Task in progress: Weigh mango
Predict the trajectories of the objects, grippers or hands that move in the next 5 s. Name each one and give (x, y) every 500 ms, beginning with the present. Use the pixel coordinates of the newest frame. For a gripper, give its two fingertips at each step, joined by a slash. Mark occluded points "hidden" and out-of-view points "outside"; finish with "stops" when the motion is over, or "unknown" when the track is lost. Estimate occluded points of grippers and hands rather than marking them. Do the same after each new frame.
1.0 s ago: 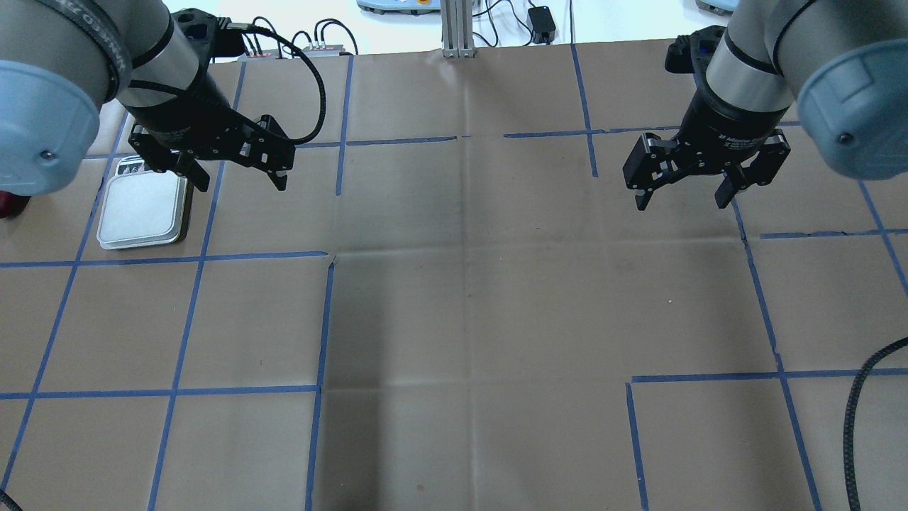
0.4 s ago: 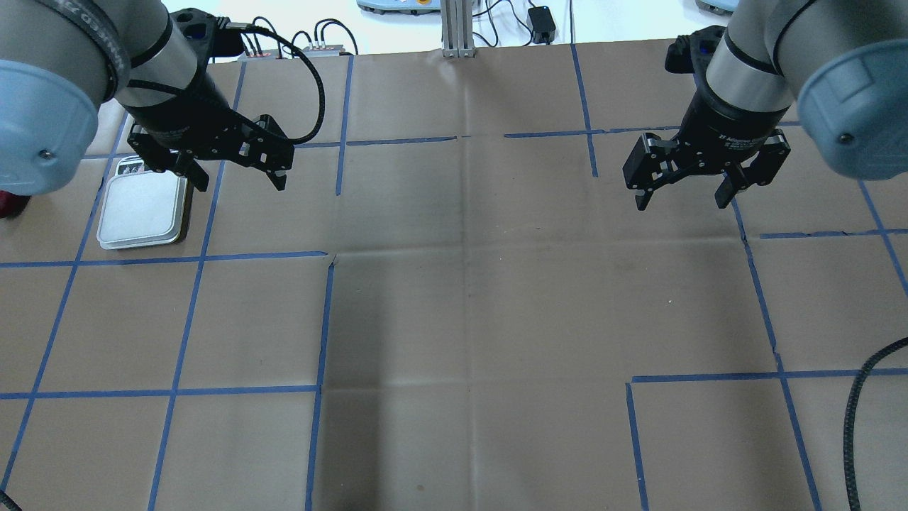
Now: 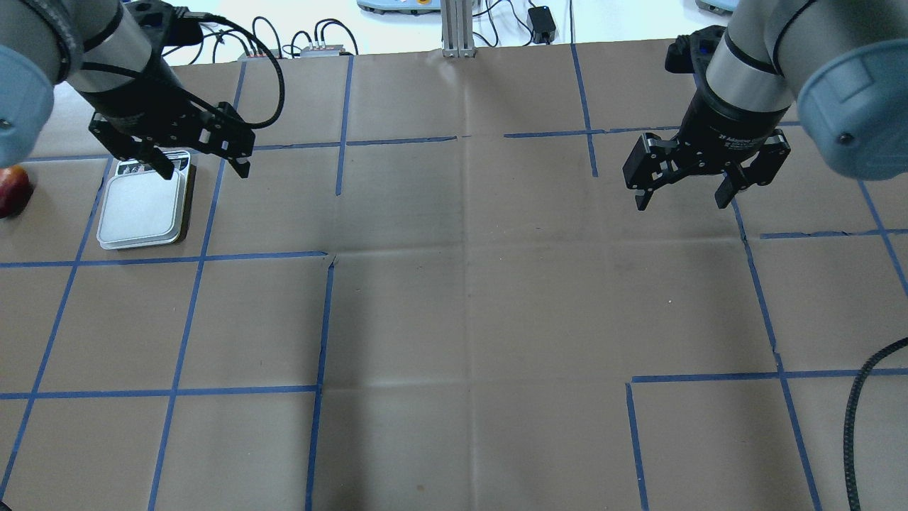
red mango: (10, 189) (10, 189) (10, 189) (10, 189) (10, 189) (10, 189) (10, 189) (10, 189) (10, 189) (8, 181) (3, 163)
robot's left gripper: (174, 175)/(242, 173) (31, 156)/(93, 152) outside outside outside outside outside/(8, 211) outside/(16, 202) outside/(18, 203) outside/(19, 205) outside

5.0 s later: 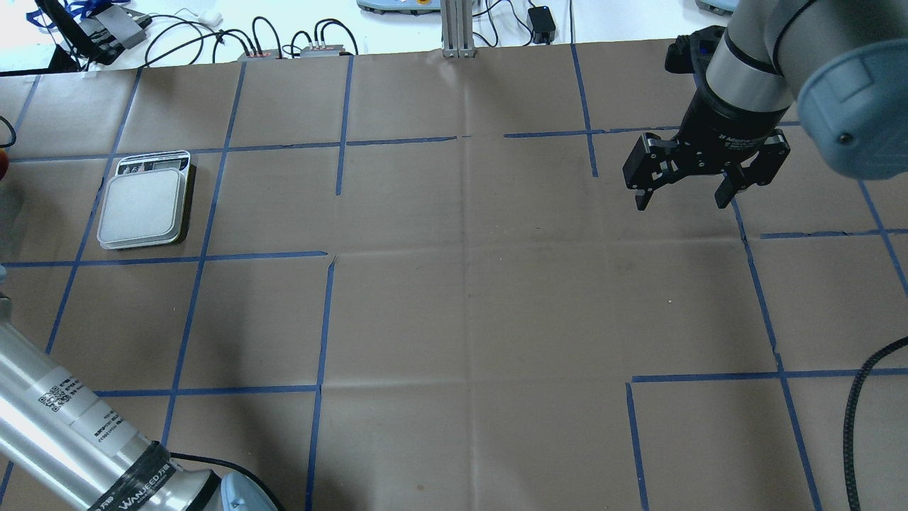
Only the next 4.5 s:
red mango: (0, 165) (31, 144) (99, 155) (157, 181) (142, 187) stops
robot's left gripper: outside outside/(18, 172) (85, 183)/(114, 175) (144, 213)/(173, 205) (131, 217)/(160, 209) (115, 219)/(154, 207) (70, 198)/(125, 181) (96, 191)/(162, 167) (180, 204)/(251, 183) (203, 204)/(276, 185)

